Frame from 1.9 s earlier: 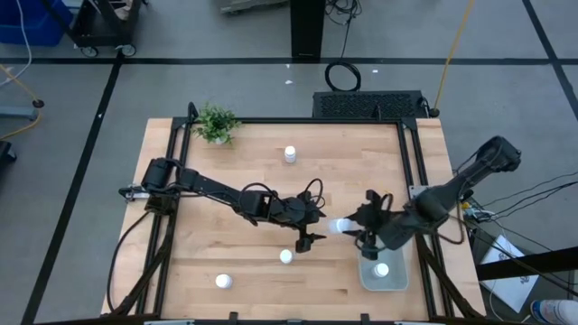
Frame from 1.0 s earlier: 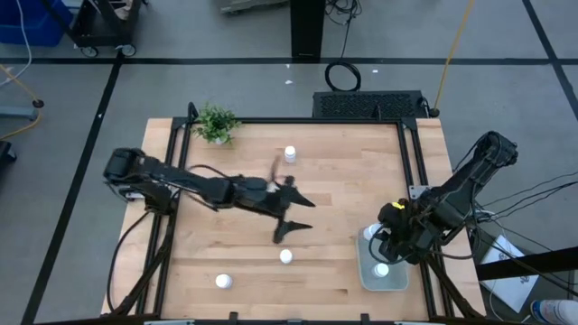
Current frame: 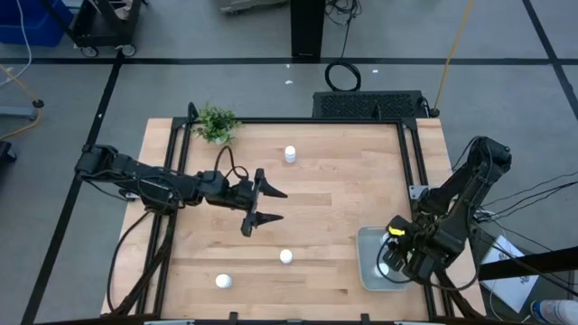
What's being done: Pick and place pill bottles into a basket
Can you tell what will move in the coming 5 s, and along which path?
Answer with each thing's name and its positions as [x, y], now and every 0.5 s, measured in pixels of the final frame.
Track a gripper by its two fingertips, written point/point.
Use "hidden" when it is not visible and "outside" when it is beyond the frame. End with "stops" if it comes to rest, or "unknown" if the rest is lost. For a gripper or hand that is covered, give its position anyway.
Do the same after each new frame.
robot's left gripper: [288, 197]/[284, 217] [288, 197]/[284, 217] [288, 197]/[284, 217] [288, 196]/[285, 216] [288, 195]/[285, 215] [278, 192]/[275, 211] [246, 209]/[244, 226] [227, 242]/[226, 258] [243, 244]/[243, 261] [288, 218]/[286, 234] [342, 236]/[339, 253]
robot's right gripper: [388, 241]/[393, 234] [383, 240]/[388, 234] [381, 243]/[390, 233] [382, 244]/[390, 233] [381, 243]/[388, 232] [374, 242]/[377, 230] [369, 250]/[363, 230] [354, 245]/[351, 225] [354, 242]/[352, 222] [366, 252]/[363, 230] [375, 248]/[374, 226]

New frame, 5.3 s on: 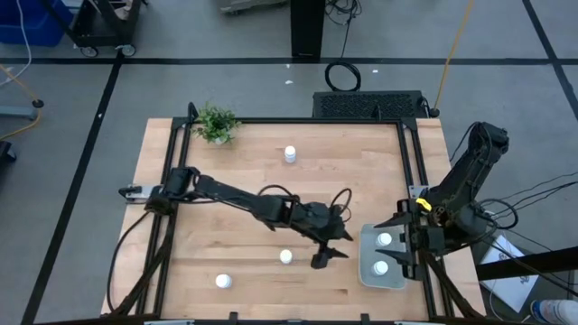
white pill bottle: [223, 281] [223, 281] [223, 281] [223, 281] [223, 281] [223, 281] [223, 281] [225, 282] [227, 283] [227, 282] [233, 274]
robot's left gripper: [352, 240]/[348, 257] [323, 221]/[318, 239] [271, 231]/[267, 249] [228, 254]/[225, 270] [219, 268]/[217, 284] [216, 275]/[215, 290] [217, 275]/[217, 291] [223, 280]/[222, 295] [230, 277]/[230, 293] [233, 274]/[234, 290] [237, 272]/[238, 283]
robot's right gripper: [377, 250]/[375, 228] [361, 233]/[364, 213] [356, 229]/[358, 210] [355, 228]/[357, 209] [354, 228]/[357, 209] [354, 226]/[356, 208] [353, 225]/[356, 207] [353, 225]/[356, 207] [353, 231]/[354, 212] stops

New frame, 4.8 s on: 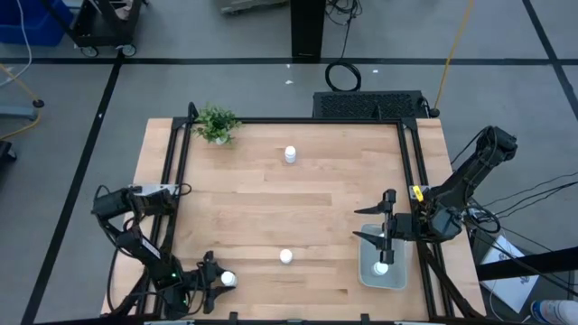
white pill bottle: [228, 279] [239, 265] [254, 245] [261, 223] [275, 218] [278, 219] [278, 218] [278, 219] [278, 219] [293, 217] [323, 217]
robot's left gripper: [234, 275]/[235, 286] [244, 262]/[246, 274] [259, 244]/[258, 255] [263, 223]/[262, 234] [273, 216]/[272, 227] [276, 218]/[275, 228] [276, 216]/[275, 227] [276, 217]/[275, 228] [277, 216]/[276, 228] [278, 210]/[277, 224] [288, 207]/[286, 225]
robot's right gripper: [353, 231]/[354, 212] [352, 232]/[354, 213] [347, 235]/[347, 217] [330, 229]/[328, 212] [310, 217]/[308, 202] [290, 219]/[289, 204] [286, 227]/[284, 212] [278, 229]/[276, 214] [278, 226]/[277, 217] [292, 224]/[291, 214] [329, 219]/[330, 209]

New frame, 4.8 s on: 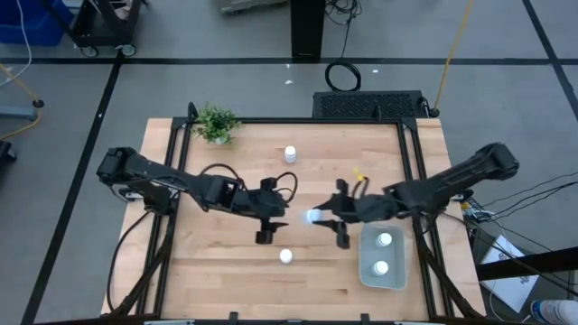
white pill bottle: [312, 217] [340, 218] [359, 229] [369, 236] stops
robot's left gripper: [288, 205]/[287, 222] [281, 208]/[279, 227] [272, 207]/[270, 226] [272, 209]/[269, 228] [272, 210]/[269, 229] [272, 210]/[269, 229] [272, 210]/[269, 229] [272, 210]/[269, 229] [272, 211]/[268, 229] [264, 218]/[263, 236] [264, 235]/[266, 252]
robot's right gripper: [313, 221]/[313, 211] [341, 222]/[343, 213] [360, 227]/[363, 218] [367, 241]/[371, 232] [365, 241]/[370, 233] [365, 238]/[369, 231] [363, 239]/[369, 229] [363, 241]/[370, 229] [363, 236]/[369, 225] [352, 234]/[353, 219] [345, 234]/[346, 217]

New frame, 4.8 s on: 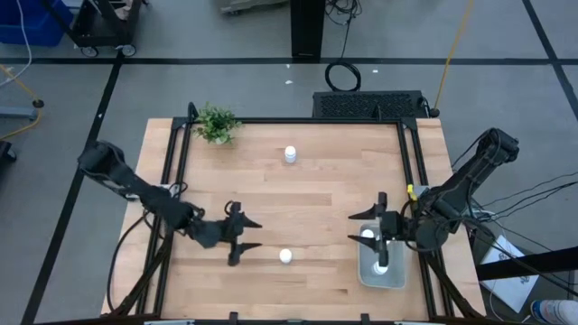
white pill bottle: [285, 256] [285, 256] [285, 256] [288, 259] [291, 260] [293, 260] [295, 259] [295, 256] [288, 246] [275, 230] [267, 218]
robot's left gripper: [262, 228]/[262, 245] [269, 243]/[270, 260] [275, 248]/[276, 264] [281, 249]/[280, 265] [287, 253]/[287, 269] [291, 250]/[290, 266] [297, 255]/[296, 271] [297, 257]/[296, 268] [293, 248]/[292, 258] [274, 226]/[274, 237] [262, 213]/[262, 223]
robot's right gripper: [348, 235]/[348, 218] [340, 233]/[342, 216] [339, 234]/[341, 216] [339, 234]/[341, 216] [339, 234]/[341, 216] [339, 234]/[341, 216] [339, 234]/[341, 216] [339, 234]/[341, 216] [339, 234]/[341, 217] [325, 232]/[325, 216] [299, 222]/[300, 207]

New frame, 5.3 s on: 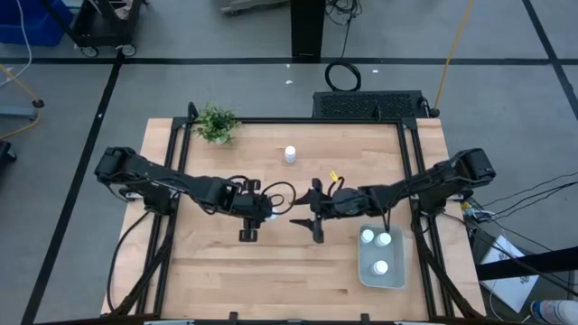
white pill bottle: [269, 213] [272, 211] [272, 210] [273, 210] [274, 210] [278, 210] [288, 211] [324, 213] [349, 223] [373, 233] [382, 253]
robot's left gripper: [265, 208]/[264, 219] [267, 205]/[267, 216] [268, 206]/[268, 217] [269, 206]/[268, 217] [269, 206]/[268, 217] [272, 200]/[273, 215] [275, 198]/[276, 219] [288, 211]/[288, 234] [286, 216]/[285, 237] [277, 214]/[273, 235] [277, 214]/[273, 236]
robot's right gripper: [289, 219]/[290, 203] [279, 224]/[279, 203] [273, 220]/[274, 200] [272, 216]/[273, 199] [273, 215]/[273, 205] [276, 216]/[276, 206] [288, 217]/[289, 207] [325, 218]/[327, 208] [350, 228]/[352, 218] [369, 236]/[372, 228] [380, 254]/[383, 245]

